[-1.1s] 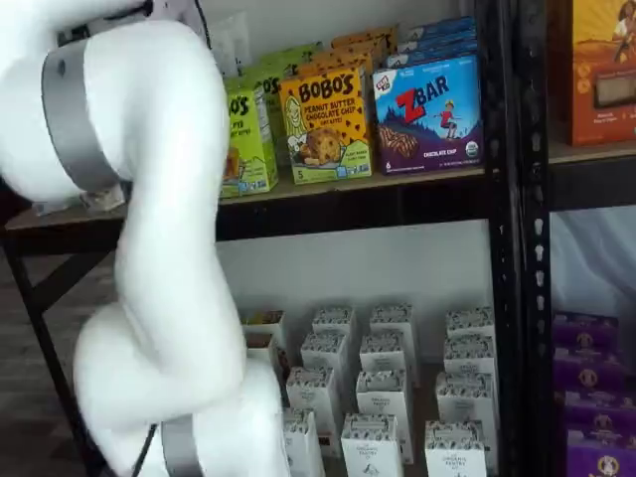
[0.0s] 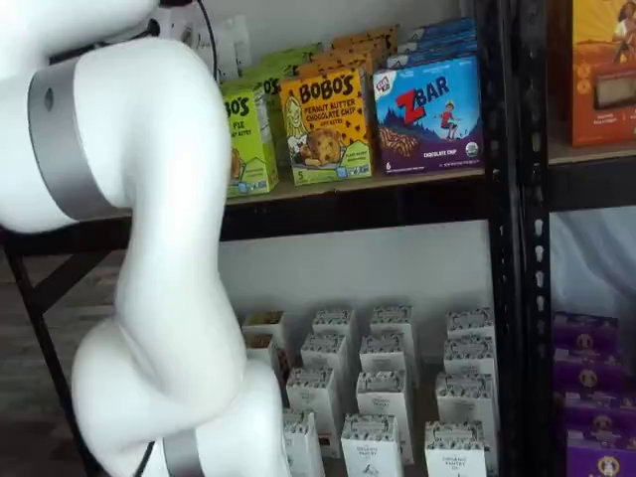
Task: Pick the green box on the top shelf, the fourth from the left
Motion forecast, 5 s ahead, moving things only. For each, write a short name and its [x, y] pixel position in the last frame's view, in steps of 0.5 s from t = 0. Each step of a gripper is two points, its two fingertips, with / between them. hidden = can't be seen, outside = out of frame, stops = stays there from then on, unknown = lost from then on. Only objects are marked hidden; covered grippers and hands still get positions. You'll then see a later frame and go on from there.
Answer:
robot gripper: [183, 107]/[192, 87] [191, 106]/[199, 87] [200, 104]/[207, 86] [210, 98]/[216, 81] [217, 97]/[223, 81] [218, 103]/[224, 87] [219, 108]/[225, 92] [219, 111]/[224, 96] [219, 111]/[223, 99] stops

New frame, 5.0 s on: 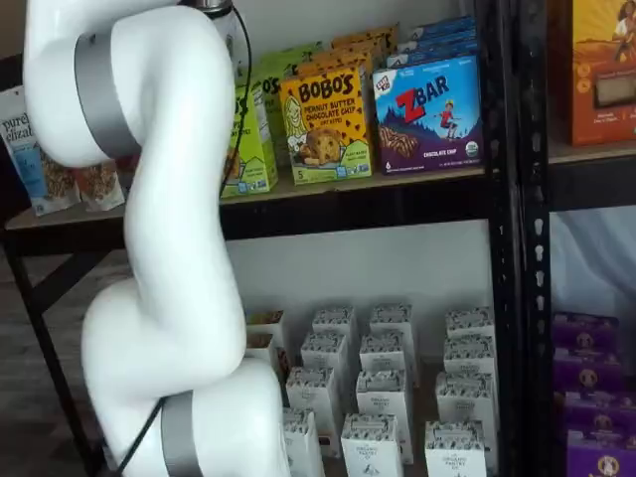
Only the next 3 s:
green Bobo's snack box: [235, 142] [234, 140] [231, 139] [229, 137] [227, 135] [225, 133] [223, 138]
robot gripper: [220, 110]/[223, 101] [220, 109]/[223, 100] [217, 107]/[220, 98] [215, 104]/[218, 95] [213, 101]/[216, 92] [209, 97]/[212, 88] [205, 101]/[208, 92]

